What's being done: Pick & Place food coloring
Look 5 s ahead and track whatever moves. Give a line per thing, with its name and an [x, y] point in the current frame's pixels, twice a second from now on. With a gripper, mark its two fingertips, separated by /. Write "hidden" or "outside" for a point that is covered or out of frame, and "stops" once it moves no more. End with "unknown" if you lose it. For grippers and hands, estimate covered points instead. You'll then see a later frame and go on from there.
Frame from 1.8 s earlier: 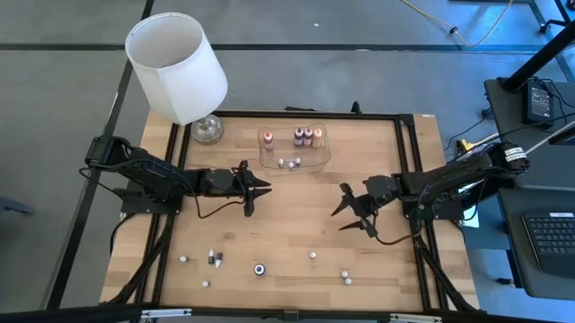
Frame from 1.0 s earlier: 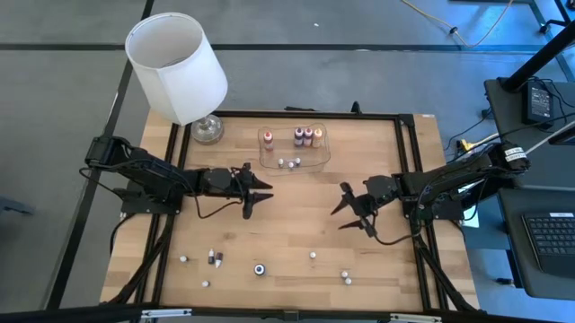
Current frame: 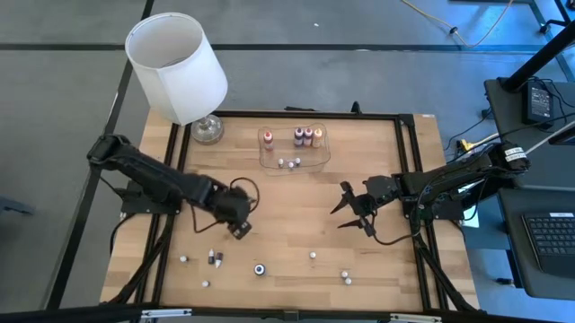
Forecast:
robot's left gripper: [234, 220]/[240, 226] [194, 242]/[204, 245] [185, 248]/[194, 253] [187, 249]/[195, 255] [179, 256]/[188, 261] [179, 258]/[187, 263] [180, 256]/[188, 262] [181, 257]/[188, 261] [188, 259]/[191, 261] [253, 228]/[254, 231] [283, 171]/[284, 174]

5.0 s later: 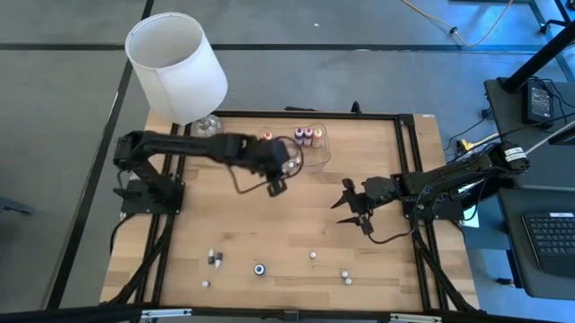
robot's left gripper: [283, 171]/[284, 174] [284, 152]/[285, 155] [272, 152]/[274, 155] [273, 159]/[274, 162] [274, 159]/[276, 163] [274, 159]/[276, 163] [286, 157]/[288, 162] [287, 215]/[286, 220] [291, 237]/[289, 244] [290, 233]/[288, 247] [260, 222]/[262, 235]

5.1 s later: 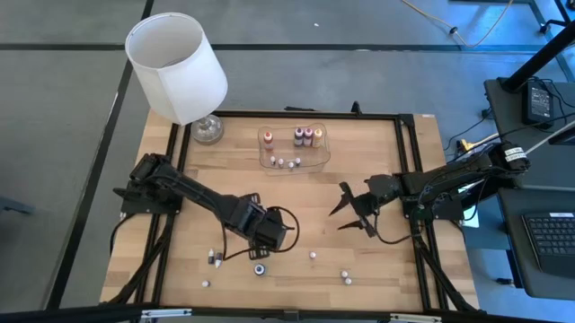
robot's right gripper: [337, 229]/[329, 215] [333, 243]/[325, 231] [319, 256]/[312, 246] [318, 255]/[311, 245] [316, 260]/[309, 250] [317, 260]/[310, 251] [314, 260]/[309, 253] [312, 258]/[310, 255] [313, 226]/[311, 222] [306, 154]/[305, 150] [307, 160]/[307, 156]

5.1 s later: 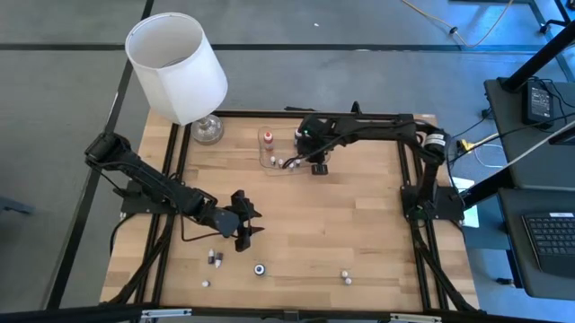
robot's left gripper: [262, 217]/[264, 229] [263, 216]/[264, 229] [263, 216]/[264, 229] [263, 216]/[264, 229] [263, 215]/[264, 227] [268, 214]/[269, 227] [268, 214]/[270, 227] [275, 230]/[271, 246] [273, 245]/[267, 262] [272, 266]/[265, 284] [265, 260]/[260, 277]
robot's right gripper: [307, 160]/[306, 156] [307, 161]/[306, 156] [305, 161]/[305, 156] [306, 160]/[306, 154] [302, 170]/[300, 163] [316, 192]/[314, 185] [315, 193]/[314, 186] [316, 192]/[315, 185] [317, 192]/[315, 185] [321, 194]/[319, 188] [321, 195]/[320, 188]

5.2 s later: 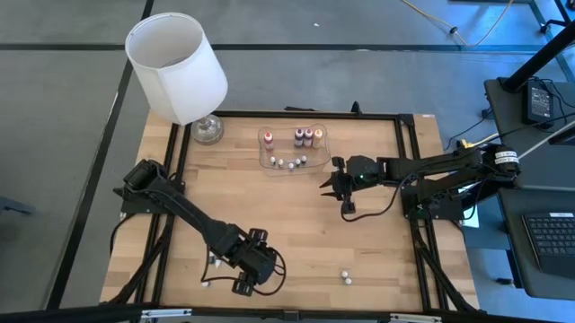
robot's left gripper: [263, 259]/[258, 276] [263, 258]/[259, 275] [263, 259]/[260, 276] [266, 261]/[263, 278] [262, 261]/[259, 278] [261, 261]/[258, 275] [264, 262]/[263, 269] [276, 213]/[278, 220] [284, 148]/[287, 154] [279, 131]/[283, 135] [281, 137]/[285, 142]
robot's right gripper: [321, 195]/[320, 188] [322, 195]/[321, 188] [322, 195]/[321, 188] [322, 195]/[321, 189] [322, 195]/[321, 188] [322, 195]/[321, 189] [322, 195]/[321, 188] [322, 187]/[321, 180] [327, 186]/[327, 179] stops

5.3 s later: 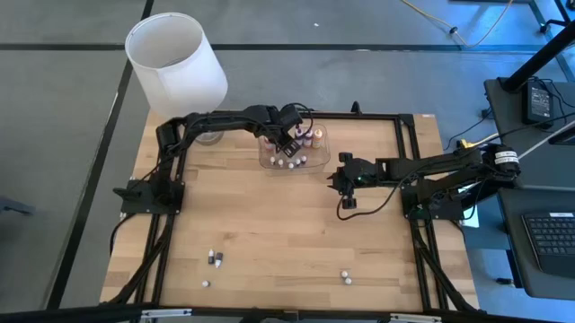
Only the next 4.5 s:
robot's left gripper: [280, 137]/[285, 142] [279, 135]/[284, 140] [280, 131]/[285, 136] [285, 131]/[288, 138] [282, 186]/[282, 195] [274, 216]/[272, 226] [272, 222]/[269, 232] [272, 222]/[269, 232] [274, 212]/[272, 222] [274, 212]/[272, 222]
robot's right gripper: [328, 186]/[327, 179] [328, 186]/[327, 179] [328, 186]/[327, 179] [334, 196]/[333, 189] [340, 216]/[337, 210] [347, 260]/[341, 254] [349, 271]/[337, 258] [346, 273]/[337, 263] [348, 266]/[342, 254] [353, 271]/[347, 256]

